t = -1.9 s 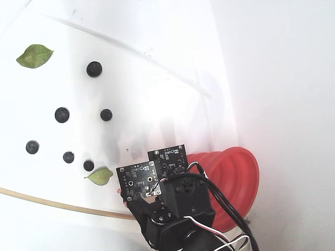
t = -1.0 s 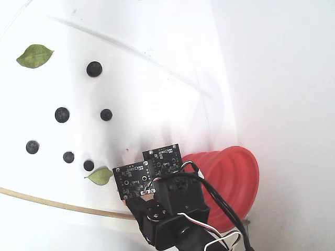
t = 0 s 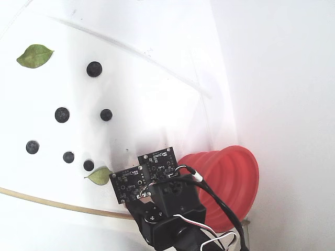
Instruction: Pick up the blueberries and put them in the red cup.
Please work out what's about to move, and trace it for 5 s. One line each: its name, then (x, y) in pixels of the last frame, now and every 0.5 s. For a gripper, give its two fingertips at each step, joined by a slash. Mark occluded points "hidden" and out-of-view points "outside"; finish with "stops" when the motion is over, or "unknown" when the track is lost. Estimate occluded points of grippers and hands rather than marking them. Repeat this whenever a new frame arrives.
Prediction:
blueberry: hidden hidden hidden hidden hidden hidden hidden hidden (220, 186) (227, 192) (235, 200)
black gripper with pink tips: (123, 187)/(141, 183) (125, 186)/(140, 183) (127, 185)/(140, 183) (130, 185)/(144, 183) (136, 186)/(150, 185) (146, 186)/(161, 186) (162, 185)/(177, 186) (182, 185)/(198, 186) (203, 185)/(219, 186) (218, 190)/(233, 192) (227, 198)/(243, 201)

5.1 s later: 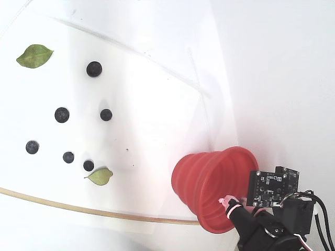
blueberry: (237, 201) (210, 176) hidden hidden hidden hidden hidden hidden hidden hidden hidden
black gripper with pink tips: (229, 199)/(244, 202) (227, 189)/(247, 193) (211, 178)/(232, 181) (193, 168)/(215, 171) (170, 164)/(194, 166) (146, 160)/(172, 161) (126, 155)/(153, 156) (121, 147)/(148, 149) (115, 140)/(141, 142) (108, 134)/(133, 136) (102, 127)/(126, 129)

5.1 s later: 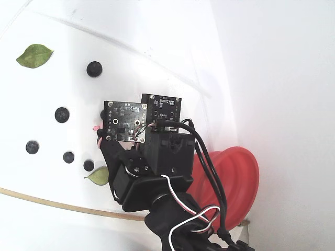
blueberry: (106, 115) hidden hidden hidden hidden hidden hidden hidden hidden hidden (191, 141)
black gripper with pink tips: (100, 126)/(124, 128) (96, 121)/(119, 122) (93, 115)/(115, 117) (87, 114)/(108, 115) (88, 114)/(105, 115) (94, 114)/(108, 115) (103, 114)/(117, 115) (117, 117)/(132, 119) (134, 122)/(149, 124) (157, 130)/(173, 133) (182, 140)/(199, 143)

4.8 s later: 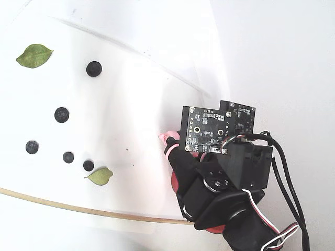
blueberry: (180, 137) (207, 148) (222, 160) (232, 176) (231, 191) hidden hidden hidden hidden hidden hidden
black gripper with pink tips: (171, 135)/(188, 139) (198, 146)/(215, 150) (214, 158)/(229, 162) (224, 174)/(239, 178) (223, 189)/(239, 193) (219, 186)/(236, 190) (215, 179)/(234, 183) (209, 172)/(229, 175) (189, 162)/(212, 165) (170, 152)/(195, 156) (151, 142)/(178, 145)

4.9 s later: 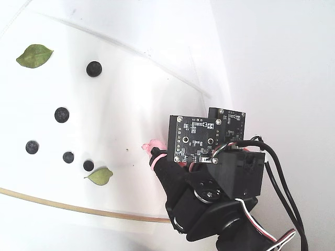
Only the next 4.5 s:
black gripper with pink tips: (154, 144)/(181, 148) (138, 130)/(166, 134) (128, 115)/(155, 118) (118, 105)/(146, 108) (107, 100)/(134, 102) (98, 95)/(123, 97) (89, 90)/(114, 92) (81, 85)/(105, 87) (79, 79)/(102, 81) (76, 72)/(100, 74)

